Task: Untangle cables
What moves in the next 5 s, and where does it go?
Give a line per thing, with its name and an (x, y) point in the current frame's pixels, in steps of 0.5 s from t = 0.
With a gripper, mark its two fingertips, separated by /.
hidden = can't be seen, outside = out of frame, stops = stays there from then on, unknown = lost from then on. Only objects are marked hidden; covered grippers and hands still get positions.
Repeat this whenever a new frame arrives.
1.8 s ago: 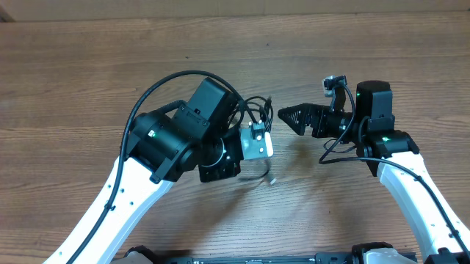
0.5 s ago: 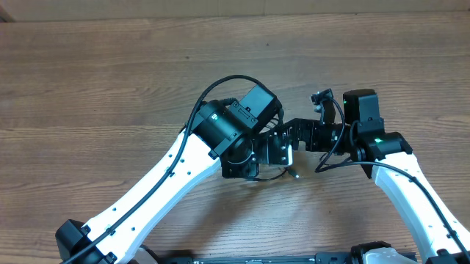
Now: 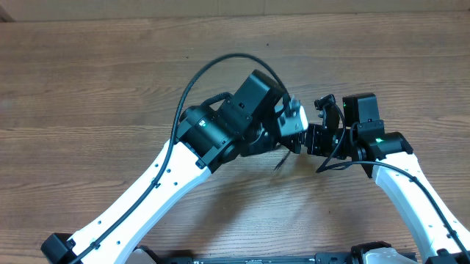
black cable: (272, 143) hidden hidden hidden hidden (250, 150) (250, 149) (251, 148) (250, 147) (248, 146) (246, 146)
black cable: hidden hidden hidden (217, 158) (218, 159) (231, 153) (236, 151) (239, 150) (238, 149) stops
black cable: hidden hidden hidden (217, 158) (218, 159) (229, 154) (234, 151) stops
robot's left gripper: (264, 122)/(265, 123) (261, 99)/(261, 99) (255, 121)/(255, 121) (254, 132)/(254, 132) (252, 157)/(252, 157) (264, 134)/(264, 135) (270, 118)/(270, 118) (265, 107)/(265, 107) (260, 103)/(260, 104) (258, 101)/(258, 101) (257, 98)/(257, 98)
robot's right gripper: (278, 138)/(303, 141) (274, 144)/(299, 146) (272, 126)/(295, 129) (271, 116)/(293, 122) (270, 113)/(291, 118) (270, 135)/(290, 134) (268, 140)/(286, 135) (266, 142)/(281, 137) (262, 145)/(276, 137) stops

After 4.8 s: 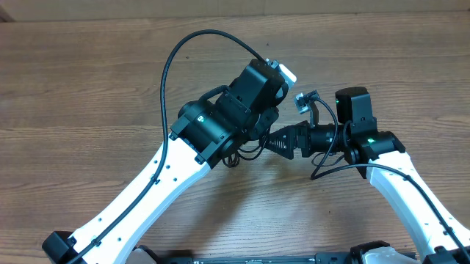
black cable: (248, 145) (243, 147) (238, 148) (233, 149) (233, 146) (232, 142) (232, 139) stops
black cable: (236, 148) (232, 150) (228, 152) (224, 153) (223, 150) (223, 148) stops
black cable: (235, 149) (231, 151) (226, 153) (222, 153) (222, 150) (222, 148) (222, 145) stops
robot's left gripper: (257, 98)/(257, 98) (261, 102)/(262, 102) (254, 113)/(254, 113) (243, 124)/(243, 124) (254, 133)/(254, 133) (248, 126)/(248, 126) (243, 107)/(243, 107) (243, 109)/(243, 109) (230, 120)/(235, 124) (226, 123)/(239, 132) (219, 126)/(238, 135)
robot's right gripper: (261, 143)/(275, 136) (260, 144)/(272, 137) (259, 138)/(275, 136) (266, 127)/(288, 132) (263, 126)/(283, 127) (262, 132)/(279, 126) (258, 141)/(270, 132) (258, 141)/(270, 132) (258, 140)/(271, 132) (260, 140)/(277, 134) (261, 139)/(279, 133)

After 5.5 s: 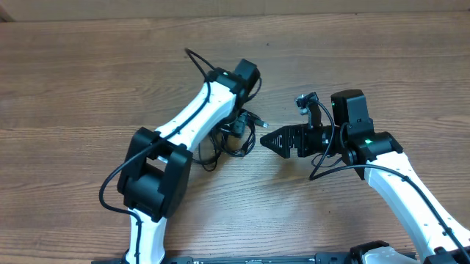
black cable: (235, 138) (235, 138) (235, 138) (235, 138) (235, 138) (237, 139) (234, 135) (228, 116) (230, 111) (242, 117) (255, 122)
black cable: (222, 144) (222, 144) (222, 144) (222, 144) (222, 144) (222, 144) (222, 141) (219, 127) (222, 120) (232, 124) (242, 129)
black cable: (221, 143) (221, 143) (221, 143) (221, 143) (221, 143) (221, 143) (220, 140) (218, 125) (222, 117) (231, 123) (240, 128)
robot's left gripper: (209, 124)/(231, 131) (206, 123)/(229, 129) (208, 127)/(230, 132) (210, 130)/(231, 135) (215, 132)/(229, 135) (223, 134)/(223, 134) (223, 130)/(223, 130) (230, 86)/(230, 86) (226, 78)/(226, 78) (241, 87)/(241, 87) (261, 100)/(261, 100)
robot's right gripper: (263, 141)/(283, 136) (263, 141)/(284, 136) (263, 140)/(284, 136) (263, 140)/(284, 136) (263, 141)/(284, 136) (263, 141)/(284, 136) (264, 141)/(285, 137) (264, 142)/(285, 137) (262, 133)/(283, 130) (260, 111)/(279, 110) (279, 106)/(305, 113)

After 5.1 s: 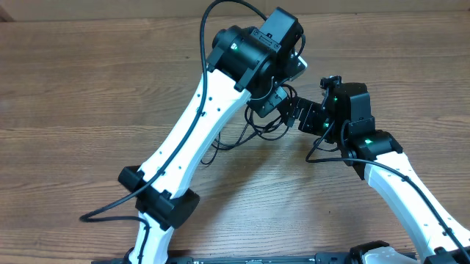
black cable: (257, 123) (240, 117) (219, 118) (192, 131) (173, 136) (170, 136) (170, 136) (171, 136) (174, 125) (179, 91) (197, 88)
black cable: (244, 130) (229, 124) (211, 122) (187, 125) (178, 133) (170, 132) (170, 132) (170, 132) (172, 129) (179, 121) (181, 120)
black cable: (242, 129) (228, 123) (206, 120) (173, 122) (151, 132) (143, 131) (143, 131) (143, 131) (144, 128) stops
robot's left gripper: (262, 98)/(262, 98) (236, 65)/(236, 65) (183, 45)/(183, 45) (113, 54)/(114, 54) (101, 73)/(142, 78) (115, 83)/(159, 88) (143, 106)/(181, 108) (170, 119)/(170, 119) (179, 94)/(179, 94) (153, 54)/(154, 54) (168, 57)/(168, 57)
robot's right gripper: (281, 106)/(308, 114) (285, 109)/(313, 118) (286, 115)/(315, 124) (286, 115)/(315, 125) (286, 115)/(315, 125) (286, 115)/(315, 125) (286, 115)/(315, 125) (285, 116)/(314, 125) (285, 116)/(314, 126) (265, 107)/(288, 102) (253, 120)/(257, 84)

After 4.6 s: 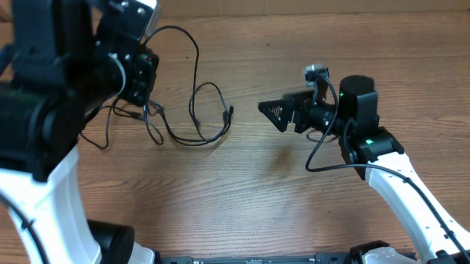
black cable: (180, 84) (201, 89) (222, 94) (232, 101) (239, 108) (247, 115) (307, 96) (384, 98) (418, 106) (423, 116) (442, 134)
robot's left gripper: (149, 56)/(149, 56) (175, 58)/(175, 58) (199, 72)/(200, 72) (217, 84)/(217, 84) (223, 87)/(223, 88) (167, 53)/(212, 89) (162, 52)/(209, 87) stops
robot's right gripper: (259, 105)/(278, 93) (250, 122)/(254, 86) (243, 106)/(254, 73) (246, 95)/(253, 76) (243, 91)/(243, 91) (261, 80)/(261, 80) (345, 47)/(345, 47) (449, 53)/(449, 53) outside outside outside

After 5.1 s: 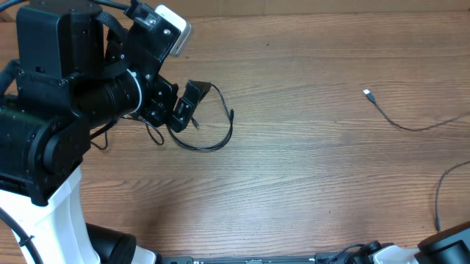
robot's right gripper: outside outside outside (333, 71)/(347, 83) (227, 111)/(252, 104) (195, 133)/(216, 117) (176, 158)/(195, 137) (171, 169)/(187, 141) (157, 155)/(172, 126) (154, 150)/(165, 129) (156, 142)/(157, 141)

